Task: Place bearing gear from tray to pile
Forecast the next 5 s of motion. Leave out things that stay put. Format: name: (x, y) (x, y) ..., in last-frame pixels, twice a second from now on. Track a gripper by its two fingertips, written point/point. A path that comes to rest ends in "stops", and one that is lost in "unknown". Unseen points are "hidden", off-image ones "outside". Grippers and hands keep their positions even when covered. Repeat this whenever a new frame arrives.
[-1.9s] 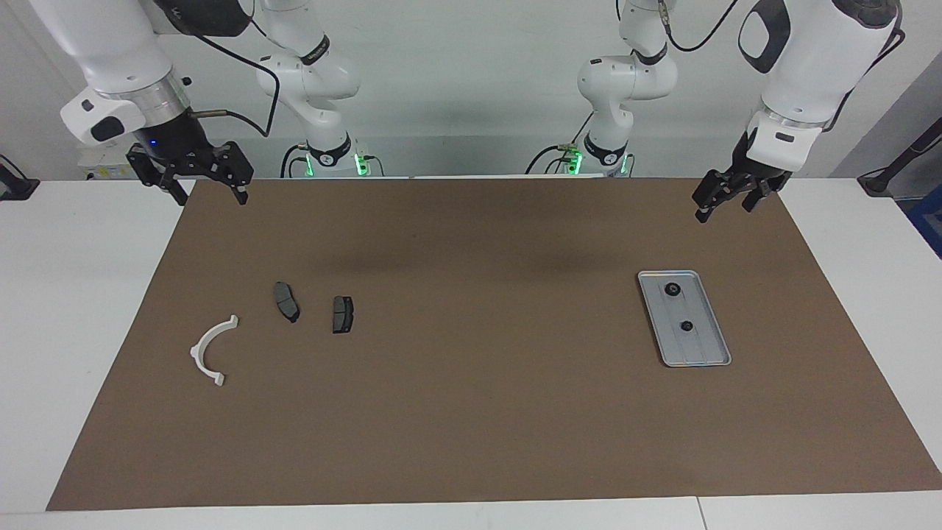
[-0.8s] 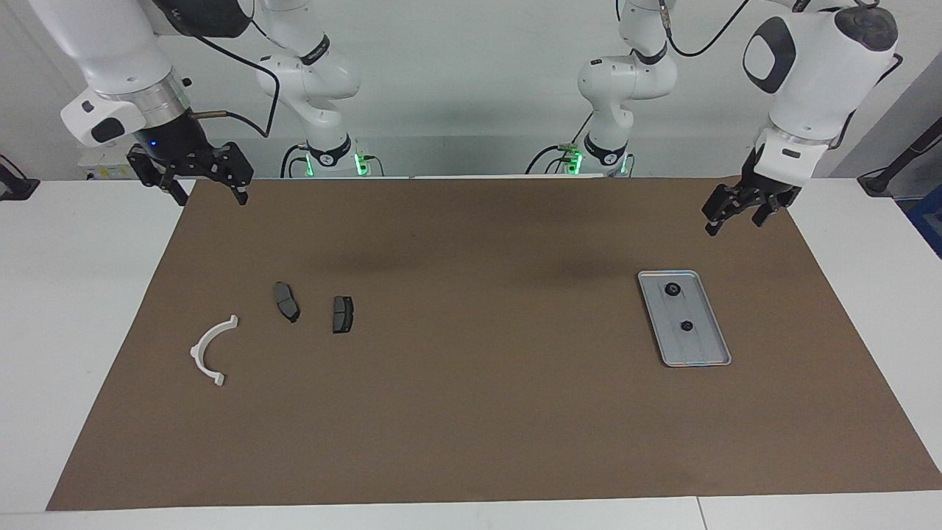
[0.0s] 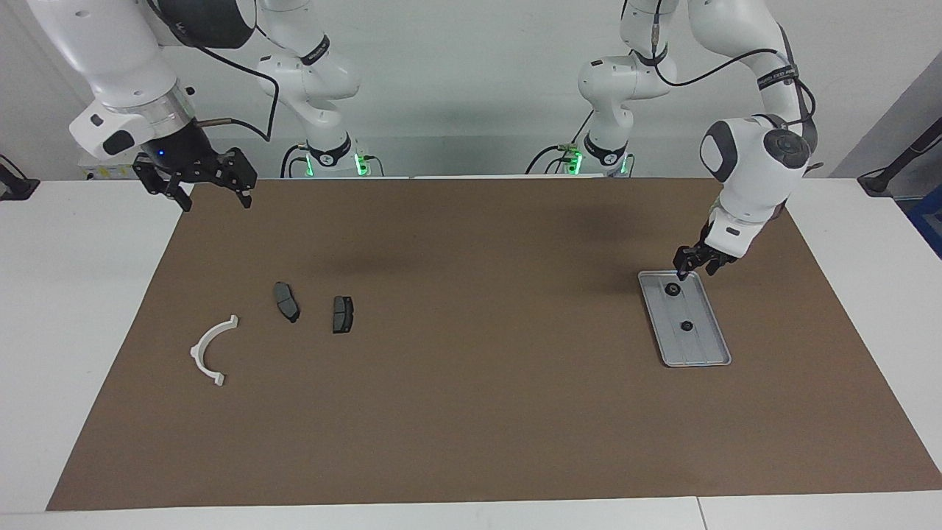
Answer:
larger black bearing gear: (673, 289) (673, 289) (673, 289) (673, 289) (673, 289) (673, 289) (670, 290) (636, 296) (537, 308) (526, 318) (527, 318)
robot's left gripper: (684, 277)/(710, 272) (672, 289)/(697, 283) (668, 293)/(689, 287) (668, 292)/(687, 287) (668, 293)/(685, 288) (669, 293)/(682, 289) (669, 298)/(681, 293) (595, 305)/(608, 298) (524, 322)/(536, 315) (524, 325)/(536, 318) (516, 326)/(540, 312)
robot's right gripper: (190, 207)/(246, 204) (193, 217)/(248, 214) (180, 232)/(237, 223) (178, 232)/(235, 220) (181, 237)/(236, 224) (189, 241)/(244, 230) (220, 239)/(276, 231) (253, 239)/(306, 236) (271, 241)/(322, 244) (295, 249)/(344, 254) (291, 249)/(341, 253)

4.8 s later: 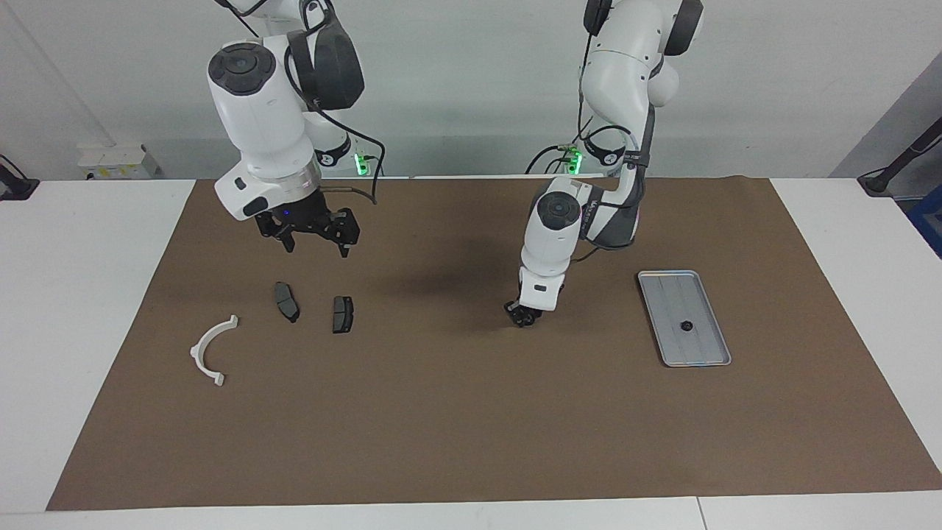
robot's left gripper: (522, 326)/(537, 317) (533, 325)/(565, 305) (635, 294)/(672, 281) (691, 302)/(730, 293) (685, 322)/(722, 313) (682, 328)/(707, 321) (679, 329)/(700, 322) (680, 329)/(701, 322) (680, 332)/(702, 325) (682, 332)/(693, 329) (685, 330)/(693, 327)
robot's right gripper: (293, 249)/(343, 254) (302, 250)/(352, 255) (380, 266)/(425, 279) (450, 279)/(489, 299) (484, 293)/(520, 314) (498, 299)/(533, 318) (504, 303)/(535, 321) (505, 302)/(537, 320) (506, 305)/(538, 322) (511, 310)/(536, 323) (518, 315)/(531, 321)

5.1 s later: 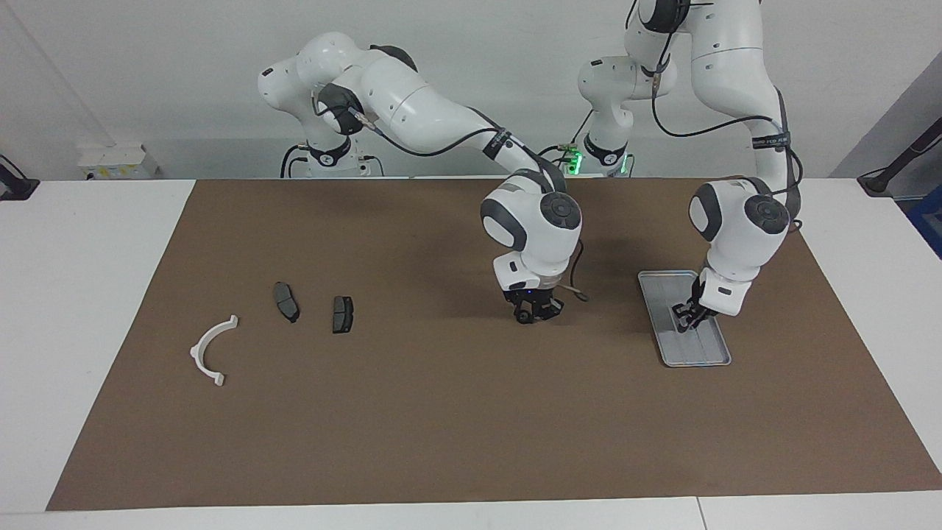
larger black bearing gear: (525, 317) (497, 327) (402, 339) (322, 349) (285, 357) (287, 385) (289, 391) stops
smaller black bearing gear: (683, 325) (682, 327) (590, 323) (520, 321) stops
robot's left gripper: (686, 328)/(695, 325) (687, 330)/(695, 326) (589, 323)/(597, 318) (520, 328)/(527, 323) (518, 330)/(526, 325) (521, 333)/(539, 320) (636, 279)/(669, 256) (706, 208)/(745, 192) (713, 206)/(752, 194) (725, 219)/(764, 206) (716, 220)/(755, 208)
robot's right gripper: (518, 315)/(531, 321) (478, 329)/(492, 336) (389, 330)/(406, 335) (303, 347)/(322, 349) (271, 360)/(289, 361) (279, 382)/(296, 383) (283, 386)/(300, 388) (281, 391)/(298, 393) (281, 393)/(297, 395) (279, 392)/(303, 396) (298, 365)/(344, 371)

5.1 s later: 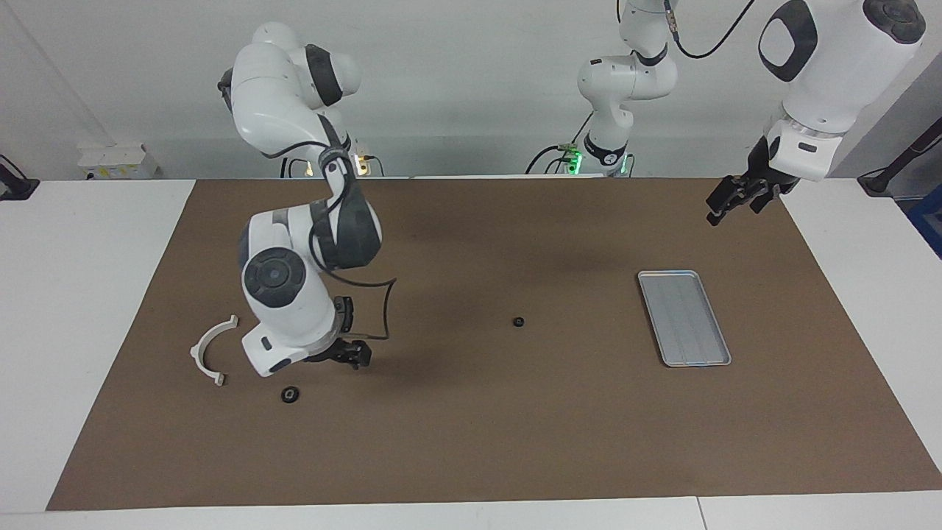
smaller black bearing gear: (518, 321) (518, 321) (518, 321) (518, 321) (518, 321) (518, 321) (518, 321) (518, 321) (515, 323) (479, 328) (374, 340)
robot's right gripper: (311, 356)/(357, 364) (423, 318)/(464, 337) (496, 312)/(531, 334) (504, 318)/(538, 340) (501, 318)/(533, 340) (504, 309)/(536, 331) (509, 310)/(534, 327) (510, 316)/(527, 327) (516, 320)/(524, 325) (482, 329)/(491, 334) (368, 335)/(380, 338)

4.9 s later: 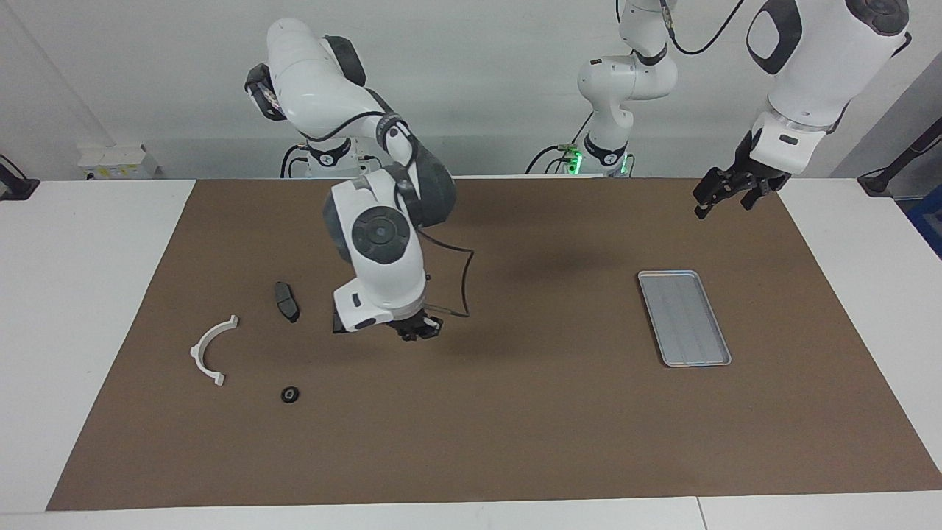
smaller black bearing gear: (408, 336) (276, 353) (252, 370) (245, 390) stops
robot's right gripper: (400, 333)/(410, 337) (267, 351)/(280, 352) (243, 376)/(254, 376) (243, 389)/(254, 390) (245, 396)/(256, 396) (225, 389)/(263, 390) (196, 330)/(250, 330) (199, 240)/(259, 239) (182, 202)/(240, 199) stops

